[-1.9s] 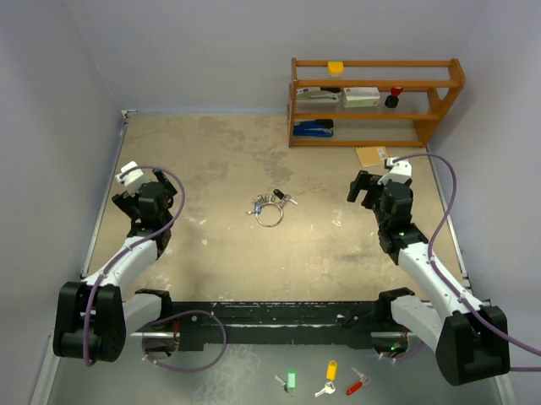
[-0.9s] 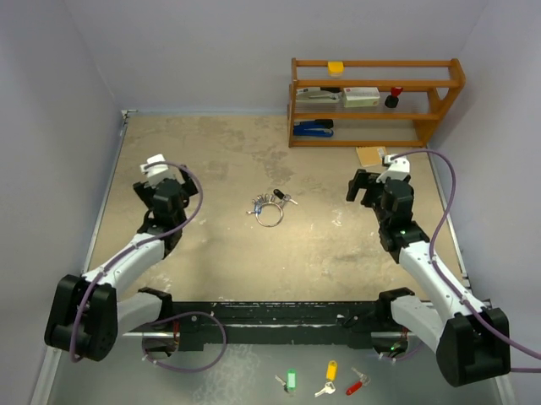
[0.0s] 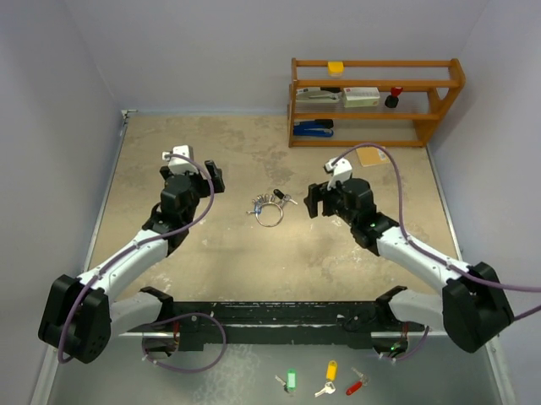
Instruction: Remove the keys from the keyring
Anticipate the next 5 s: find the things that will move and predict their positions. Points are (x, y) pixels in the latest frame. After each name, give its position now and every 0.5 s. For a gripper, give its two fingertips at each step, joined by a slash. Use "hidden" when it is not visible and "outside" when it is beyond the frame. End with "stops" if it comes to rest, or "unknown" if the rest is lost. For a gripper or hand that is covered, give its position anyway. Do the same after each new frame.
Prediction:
large metal keyring with clips: (269, 211) (269, 211) (269, 211) (269, 211) (268, 209) (262, 196) (262, 179) (267, 168) (272, 162) (273, 152) (273, 146)
key with black tag: (285, 197) (285, 197) (285, 197) hidden hidden hidden (274, 157) (279, 150) (284, 143) (287, 135) (289, 129)
key with blue tag: (255, 210) (255, 210) (255, 210) (255, 210) (255, 209) (257, 210) (263, 196) (270, 176) (276, 200) (281, 166) (283, 151)
robot's left gripper: (190, 173)/(219, 170) (201, 176)/(216, 174) (198, 178)/(213, 176) (196, 178)/(211, 175) (193, 179)/(208, 176) (198, 178)/(206, 177) (203, 167)/(208, 166) (218, 149)/(223, 149) (236, 152)/(239, 153) (243, 167)/(250, 172) (256, 171)/(263, 180)
robot's right gripper: (304, 199)/(327, 190) (292, 195)/(302, 191) (280, 208)/(286, 205) (277, 208)/(281, 206) (278, 206)/(278, 205) (274, 196)/(274, 196) (274, 166)/(274, 166) (280, 156)/(280, 156) (286, 151)/(286, 151) (289, 142)/(289, 142) (290, 132)/(290, 132)

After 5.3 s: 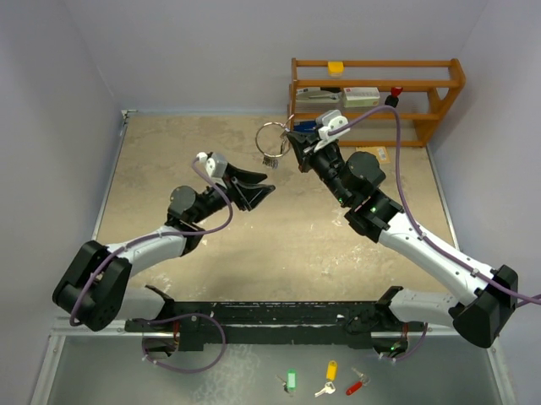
large metal keyring with clips: (272, 143) (273, 143) (275, 148) (273, 156) (273, 158) (270, 158) (260, 153) (257, 149) (259, 147) stops
key with black tag: (289, 126) (290, 126) (291, 130) (286, 138) (285, 141) (281, 152) (266, 175) stops
key with blue tag: (283, 148) (275, 174) (278, 176) (277, 183) (276, 187) (275, 187) (269, 180) (267, 174) stops
robot's left gripper: (267, 176)/(274, 185) (273, 170)/(280, 181) (244, 149)/(257, 159) (251, 133)/(263, 143) (266, 146)/(270, 150) (271, 147)/(272, 148) (256, 138)/(257, 139) (257, 134)/(258, 135) stops
robot's right gripper: (289, 132)/(289, 132) (289, 132)/(289, 132) (291, 136)/(291, 136) (287, 145)/(287, 145) (285, 146)/(285, 146) (284, 147)/(284, 147) (280, 156)/(292, 145) (277, 182)/(282, 177) (270, 177)/(275, 172) (267, 174)/(271, 168) (265, 171)/(270, 166)

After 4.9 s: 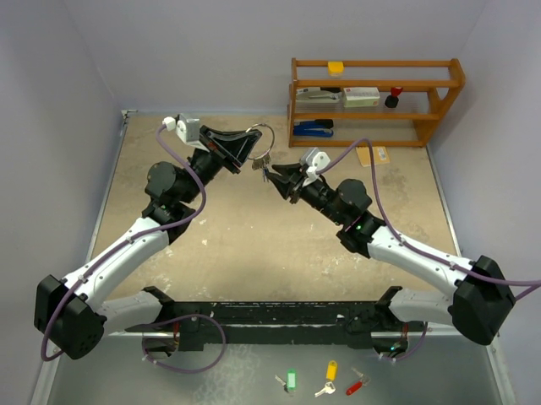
large metal keyring with clips: (260, 145) (260, 145) (260, 145) (259, 146) (258, 151) (261, 178) (272, 180) (279, 169) (272, 171) (276, 174) (273, 178)
key with black tag: (266, 172) (267, 172) (268, 172) (267, 171) (269, 170) (282, 162) (284, 162) (284, 153) (280, 155) hidden hidden
key with blue tag: (265, 175) (263, 177) (265, 178) (263, 177) (263, 181) (257, 201) (261, 207) (283, 191) (262, 192) (284, 197) (282, 200)
robot's left gripper: (259, 130)/(260, 131) (258, 131)/(259, 132) (258, 131)/(258, 132) (257, 131)/(258, 131) (253, 131)/(254, 131) (247, 136)/(250, 138) (250, 140)/(257, 144) (260, 148)/(269, 155) (262, 149)/(272, 165) (273, 156)/(286, 170) (270, 151)/(283, 160)
robot's right gripper: (265, 172)/(270, 166) (262, 172)/(266, 167) (263, 170)/(267, 165) (258, 166)/(262, 161) (261, 167)/(261, 167) (280, 158)/(280, 157) (282, 156)/(282, 156) (283, 142)/(283, 142) (279, 145)/(279, 145) (277, 145)/(277, 145) (273, 149)/(274, 148)

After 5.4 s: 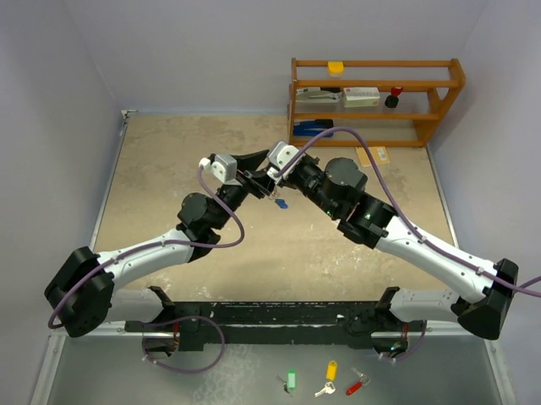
large metal keyring with clips: (270, 181) (264, 179) (262, 178) (267, 179) (265, 180) (259, 180) (253, 187) (256, 197) (260, 202) (262, 206) (265, 218)
key with blue tag: (281, 202) (263, 199) (253, 197) (267, 202) (270, 209) (263, 208) hidden hidden hidden (251, 219) (256, 229)
robot's left gripper: (270, 150)/(283, 160) (263, 150)/(274, 157) (262, 149)/(271, 155) (270, 155)/(275, 159) (265, 157)/(267, 158) (264, 160)/(266, 161) (269, 164)/(271, 166) (271, 188)/(272, 190) (277, 198)/(278, 200) (279, 203)/(279, 205) (275, 213)/(275, 215)
robot's right gripper: (273, 149)/(273, 149) (271, 149)/(271, 149) (271, 149)/(271, 149) (271, 150)/(271, 150) (269, 152)/(270, 152) (269, 148)/(269, 148) (275, 149)/(275, 149) (273, 168)/(273, 168) (273, 176)/(273, 176) (271, 181)/(271, 180) (262, 191)/(262, 191)

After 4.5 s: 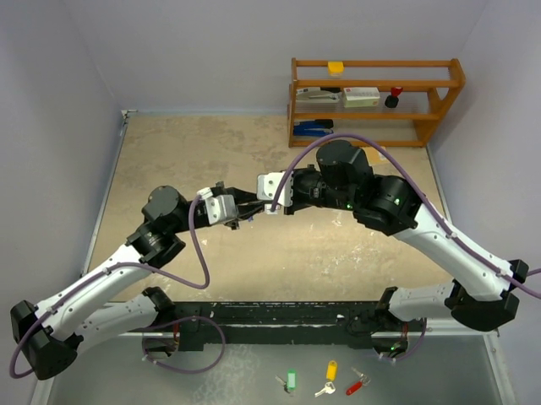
large metal keyring with clips: (262, 207) (266, 219) (268, 232) (266, 242) (252, 226) (255, 187) (244, 168) (239, 165) (245, 165) (258, 165) (262, 166)
key with blue tag: (251, 219) (256, 230) (257, 247) (258, 247) hidden (252, 208) (243, 196) (236, 193) (245, 195) (258, 196) (263, 198)
robot's left gripper: (278, 203)/(279, 205) (275, 214)/(275, 216) (281, 229)/(280, 231) (264, 236)/(264, 239) (250, 242)/(250, 245) (260, 171)/(262, 172) (245, 145)/(246, 146) (239, 145)/(241, 146) (244, 145)/(246, 146) (258, 144)/(260, 145) (263, 144)/(264, 145)
robot's right gripper: (270, 181)/(270, 181) (262, 192)/(262, 191) (269, 210)/(269, 210) (247, 215)/(247, 215) (271, 167)/(271, 167) (306, 162)/(306, 162) (305, 185)/(305, 184) (301, 200)/(311, 195) (289, 178)/(302, 168) (261, 214)/(268, 198) (264, 208)/(272, 192)

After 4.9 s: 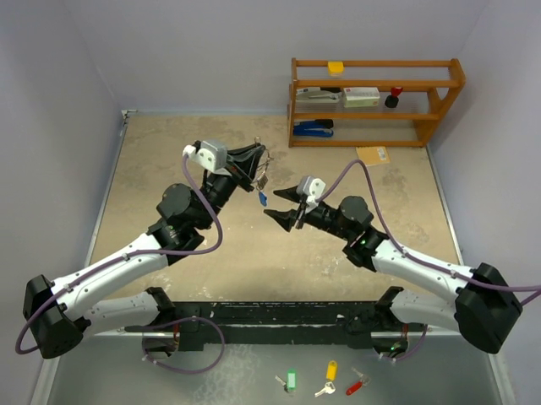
large metal keyring with clips: (262, 166) (262, 166) (260, 164) (259, 163) (260, 171) (261, 185) hidden (281, 196) (262, 187) (264, 188) (272, 197)
robot's left gripper: (262, 144)/(264, 145) (263, 145)/(265, 145) (263, 145)/(265, 145) (262, 144)/(264, 145) (236, 140)/(252, 144) (217, 144)/(239, 147) (231, 164)/(256, 174) (236, 161)/(256, 167) (252, 166)/(271, 176) (262, 170)/(278, 181) (261, 167)/(276, 177)
robot's right gripper: (264, 209)/(272, 192) (259, 207)/(266, 194) (252, 201)/(256, 193) (253, 194)/(253, 193) (264, 190)/(264, 190) (275, 165)/(275, 165) (279, 165)/(279, 165) (278, 166)/(278, 166) stops

